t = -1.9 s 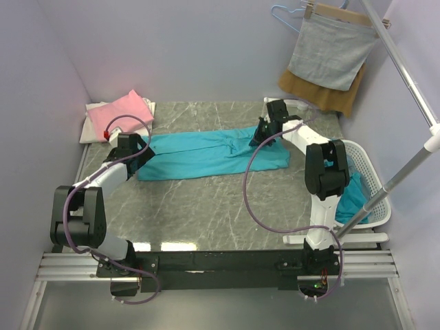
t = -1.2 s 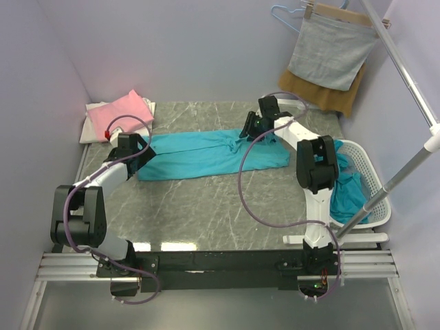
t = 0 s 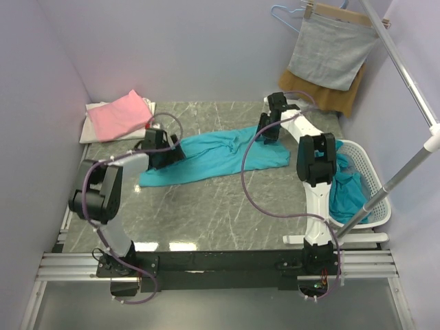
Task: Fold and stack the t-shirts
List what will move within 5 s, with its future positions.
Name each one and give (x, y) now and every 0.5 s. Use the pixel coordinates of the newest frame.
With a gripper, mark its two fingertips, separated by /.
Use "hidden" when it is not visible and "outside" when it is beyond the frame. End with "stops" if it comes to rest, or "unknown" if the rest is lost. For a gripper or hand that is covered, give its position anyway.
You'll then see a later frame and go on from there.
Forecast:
turquoise t-shirt: (214, 157) (218, 185) (216, 187) (216, 187) (211, 177) (207, 172) stops
robot's left gripper: (168, 165)/(185, 158) (193, 221)/(213, 215) (197, 138)/(219, 134) (235, 137)/(251, 139) (233, 134)/(246, 135) (206, 118)/(219, 115) (200, 112)/(213, 108) (212, 131)/(226, 129) (205, 145)/(221, 143) (198, 123)/(215, 121) (177, 203)/(196, 196)
robot's right gripper: (255, 141)/(264, 144) (233, 138)/(241, 139) (263, 106)/(273, 108) (250, 156)/(260, 158) (213, 189)/(222, 188) (208, 216)/(217, 214) (213, 202)/(223, 200) (236, 168)/(247, 169) (244, 171)/(255, 172) (244, 182)/(254, 182) (243, 207)/(252, 208)

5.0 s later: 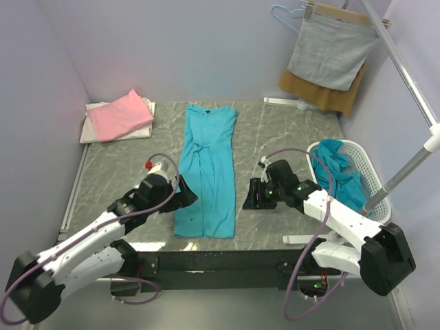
turquoise t-shirt: (206, 173) (206, 173) (206, 173) (206, 173) (209, 171) (209, 159) (208, 154) stops
robot's left gripper: (177, 203)/(196, 196) (169, 231)/(189, 221) (168, 236)/(187, 226) (181, 230)/(181, 230) (190, 234)/(190, 234) (187, 202)/(187, 202) (186, 173)/(187, 173) (182, 165)/(191, 162) (176, 157)/(194, 151) (188, 171)/(204, 166) (192, 162)/(208, 157)
robot's right gripper: (243, 207)/(252, 208) (235, 230)/(244, 230) (227, 232)/(236, 232) (230, 231)/(230, 231) (237, 229)/(237, 229) (232, 195)/(232, 195) (229, 169)/(229, 169) (233, 163)/(234, 163) (229, 156)/(235, 156) (219, 173)/(225, 173) (222, 166)/(227, 166)

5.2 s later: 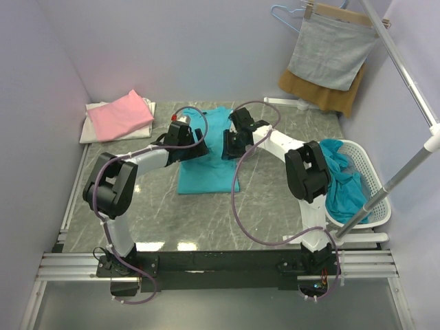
turquoise t-shirt: (208, 151) (207, 151) (207, 151) (207, 151) (207, 151) (207, 153) (209, 162) (211, 169) (210, 157) (209, 150) (210, 147)
robot's left gripper: (192, 156)/(208, 152) (178, 153)/(197, 148) (167, 162)/(187, 155) (165, 191)/(183, 184) (175, 189)/(189, 183) (185, 187)/(185, 187) (191, 198)/(192, 198) (190, 189)/(190, 189) (188, 151)/(188, 151) (182, 140)/(193, 136) (178, 127)/(196, 120)
robot's right gripper: (223, 158)/(228, 159) (234, 153)/(239, 153) (244, 171)/(249, 172) (240, 185)/(245, 186) (228, 189)/(233, 190) (228, 188)/(228, 188) (236, 201)/(236, 201) (234, 186)/(234, 186) (229, 143)/(229, 143) (229, 131)/(231, 131) (232, 123)/(238, 123)

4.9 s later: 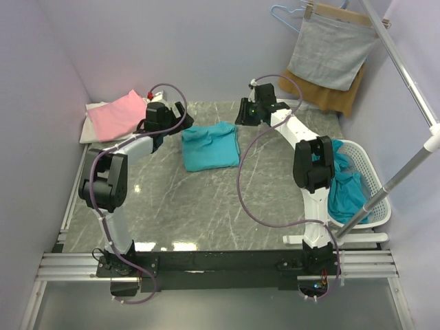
turquoise t-shirt: (210, 147) (210, 147) (211, 148) (209, 146) (207, 144) (207, 145) (211, 154) (214, 164) (216, 170) stops
robot's left gripper: (176, 127)/(193, 121) (191, 138)/(206, 133) (194, 143)/(209, 138) (188, 129)/(203, 123) (180, 127)/(195, 122) (172, 143)/(188, 136) (180, 148)/(195, 142) (187, 164)/(195, 161) (180, 175)/(194, 169) (185, 167)/(201, 163) (205, 171)/(216, 171)
robot's right gripper: (235, 123)/(241, 124) (219, 133)/(224, 133) (216, 133)/(221, 133) (222, 128)/(228, 129) (232, 127)/(238, 128) (235, 136)/(242, 137) (224, 146)/(231, 147) (229, 162)/(229, 162) (238, 176)/(243, 178) (244, 170)/(251, 171) (238, 175)/(245, 177)

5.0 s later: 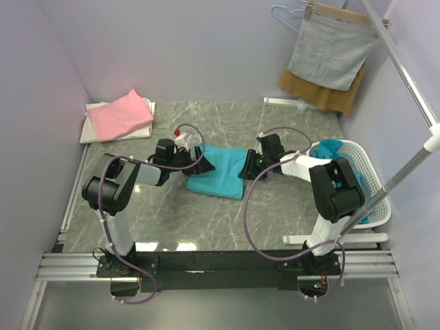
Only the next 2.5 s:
turquoise t-shirt: (218, 171) (221, 172) (156, 102) (129, 116) (126, 118) (124, 118)
robot's left gripper: (202, 170)/(215, 169) (215, 174)/(215, 174) (160, 100)/(161, 100) (106, 133)/(122, 124) (110, 108)/(128, 98) (174, 141)/(194, 140)
robot's right gripper: (240, 176)/(247, 178) (235, 173)/(241, 175) (239, 175)/(246, 176) (238, 178)/(245, 179) (251, 159)/(259, 160) (272, 162)/(292, 165)

